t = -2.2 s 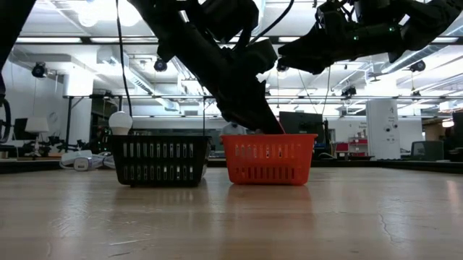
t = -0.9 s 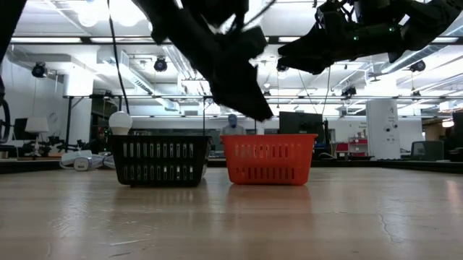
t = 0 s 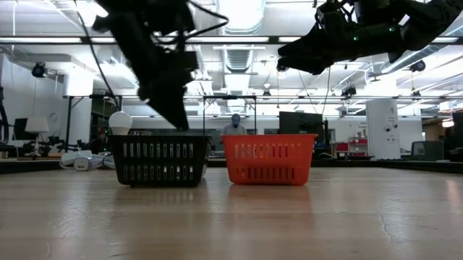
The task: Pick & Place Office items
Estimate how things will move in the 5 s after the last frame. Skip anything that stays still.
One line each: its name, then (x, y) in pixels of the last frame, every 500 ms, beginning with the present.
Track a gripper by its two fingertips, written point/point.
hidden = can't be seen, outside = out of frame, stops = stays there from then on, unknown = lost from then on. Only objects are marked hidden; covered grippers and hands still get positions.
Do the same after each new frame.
robot's left gripper: (181, 126)/(188, 128) (151, 131)/(160, 129) (138, 150)/(145, 150) (136, 161)/(142, 163) (136, 166)/(142, 167) (138, 166)/(141, 166) (140, 165)/(144, 165) (150, 155)/(154, 155) (172, 136)/(176, 135) (198, 107)/(202, 105) (225, 76)/(229, 73)

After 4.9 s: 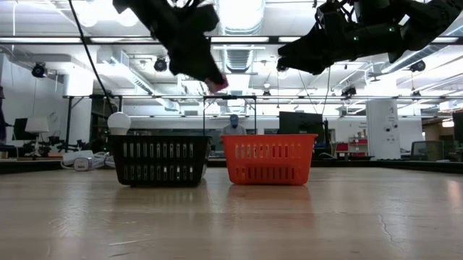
small pink box: (216, 82) (239, 90) (262, 99) hidden hidden hidden hidden hidden hidden hidden hidden
robot's left gripper: (219, 84)/(222, 81) (247, 54)/(250, 49) (271, 96)/(273, 93) (271, 125)/(274, 121) (268, 146)/(271, 143) (265, 148)/(270, 144) (268, 145)/(273, 140) (257, 113)/(264, 110) (207, 77)/(221, 72) (155, 103)/(172, 100) (106, 127)/(126, 128)

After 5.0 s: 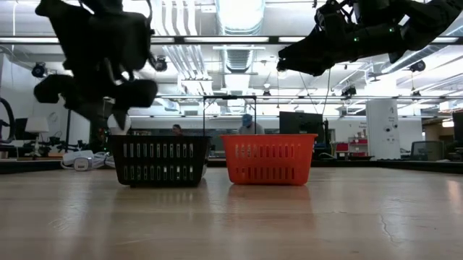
small clear plastic case: (82, 164) (82, 164) (82, 164) (82, 164) (82, 164) (82, 164) (82, 164) (82, 164) (85, 162) (97, 154) (144, 118)
robot's left gripper: (106, 127)/(126, 128) (76, 136)/(98, 136) (67, 147)/(88, 146) (79, 149)/(98, 148) (75, 154)/(95, 154) (74, 163)/(94, 162) (74, 166)/(94, 165) (76, 166)/(94, 165) (78, 165)/(92, 165) (95, 156)/(108, 155) (138, 123)/(149, 121)

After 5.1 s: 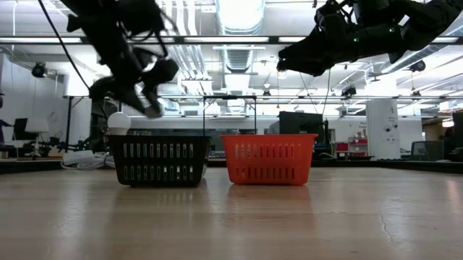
small clear plastic case: (154, 110) (193, 100) (231, 90) (254, 94) (253, 118) (253, 142) hidden hidden hidden hidden hidden
robot's left gripper: (149, 114)/(160, 112) (191, 83)/(198, 78) (227, 71)/(229, 65) (250, 109)/(254, 106) (253, 135)/(257, 132) (249, 138)/(252, 135) (248, 139)/(253, 135) (247, 140)/(254, 134) (251, 134)/(258, 128) (248, 106)/(260, 100) (200, 91)/(210, 91)

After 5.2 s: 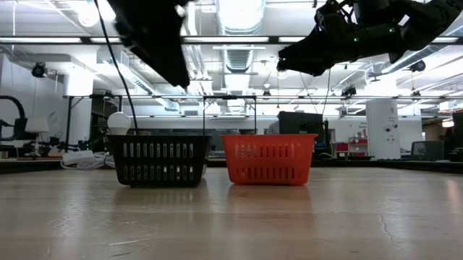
robot's left gripper: (181, 83)/(190, 85) (157, 72)/(168, 66) (165, 67)/(175, 57) (92, 70)/(81, 39) outside outside outside outside outside outside outside

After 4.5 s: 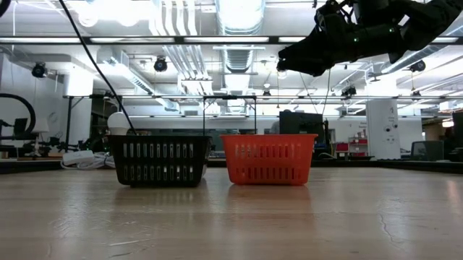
small yellow-green case: hidden hidden hidden hidden hidden (28, 32) (146, 34) (203, 64) (245, 100) (262, 123) (264, 138)
robot's left gripper: outside outside outside outside outside (45, 18)/outside (151, 29)/(157, 17) (234, 64)/(242, 57) (259, 96)/(266, 93) (260, 124)/(267, 122) (256, 138)/(263, 137)

